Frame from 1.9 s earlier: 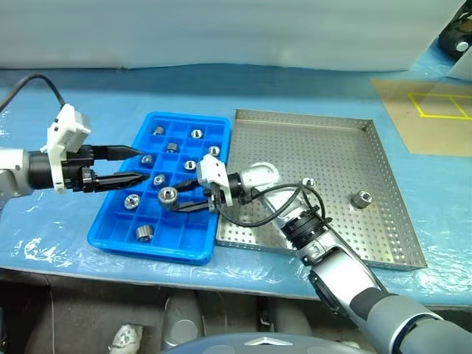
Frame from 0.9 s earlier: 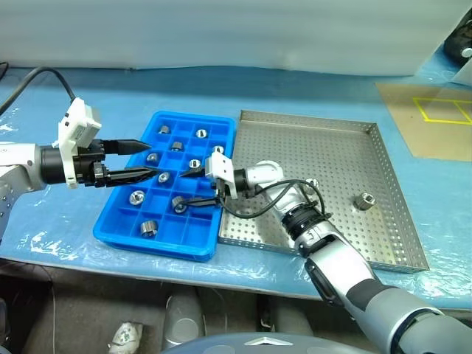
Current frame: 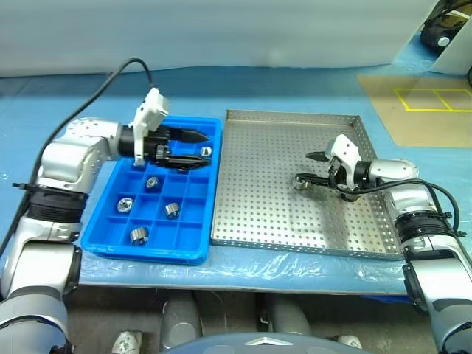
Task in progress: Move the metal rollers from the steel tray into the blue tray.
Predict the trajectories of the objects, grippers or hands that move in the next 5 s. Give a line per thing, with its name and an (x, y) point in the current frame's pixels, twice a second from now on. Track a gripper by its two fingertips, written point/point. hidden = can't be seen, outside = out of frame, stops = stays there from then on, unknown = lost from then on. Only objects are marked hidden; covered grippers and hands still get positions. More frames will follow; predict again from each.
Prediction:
metal roller: (300, 182) (296, 180) (297, 179) (295, 177) (280, 173) (213, 176) (198, 187) (204, 184) (206, 187) (198, 189) (191, 191)
metal roller: (351, 194) hidden hidden hidden hidden (355, 196) (361, 199) (362, 200) (360, 199) (352, 194) (344, 187)
left gripper: (210, 139)/(212, 161) (240, 151)/(240, 174) (236, 154)/(237, 177) (230, 154)/(230, 176) (212, 144)/(212, 166) (178, 153)/(182, 176) (162, 156)/(170, 180) (165, 153)/(172, 178) (183, 143)/(187, 167) (223, 134)/(224, 158) (251, 146)/(251, 170)
right gripper: (305, 156)/(295, 176) (299, 161)/(288, 181) (294, 168)/(285, 185) (291, 170)/(285, 184) (276, 166)/(271, 179) (209, 167)/(206, 187) (193, 178)/(192, 198) (198, 167)/(195, 190) (221, 152)/(219, 180) (297, 143)/(285, 167) (333, 159)/(315, 179)

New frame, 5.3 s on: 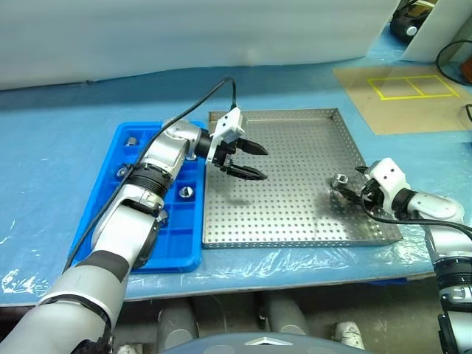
metal roller: (161, 218) (161, 218) (161, 218) (161, 218) (171, 214) (178, 210) (176, 209) (178, 207) (177, 207) (176, 208) (170, 211)
metal roller: (187, 193) (187, 193) (186, 193) (186, 193) (197, 191) (205, 189) (202, 188) (204, 187) (203, 187) (202, 188) (196, 190)
metal roller: (339, 182) (337, 181) (331, 178) (324, 175) (263, 178) (218, 194) (202, 206) (184, 220) (193, 234) (193, 235) (186, 240)
left gripper: (268, 153)/(268, 178) (267, 151)/(267, 175) (262, 147)/(264, 171) (257, 142)/(260, 167) (205, 113)/(214, 134) (163, 87)/(178, 105) (159, 100)/(172, 120) (180, 165)/(183, 193) (180, 157)/(184, 185) (194, 133)/(199, 158) (212, 143)/(219, 164)
right gripper: (354, 168)/(333, 187) (342, 168)/(327, 186) (332, 168)/(321, 184) (322, 167)/(314, 181) (256, 170)/(255, 188) (208, 185)/(212, 206) (191, 198)/(195, 221) (174, 210)/(177, 233) (178, 207)/(185, 241) (234, 148)/(229, 176) (299, 137)/(283, 160)

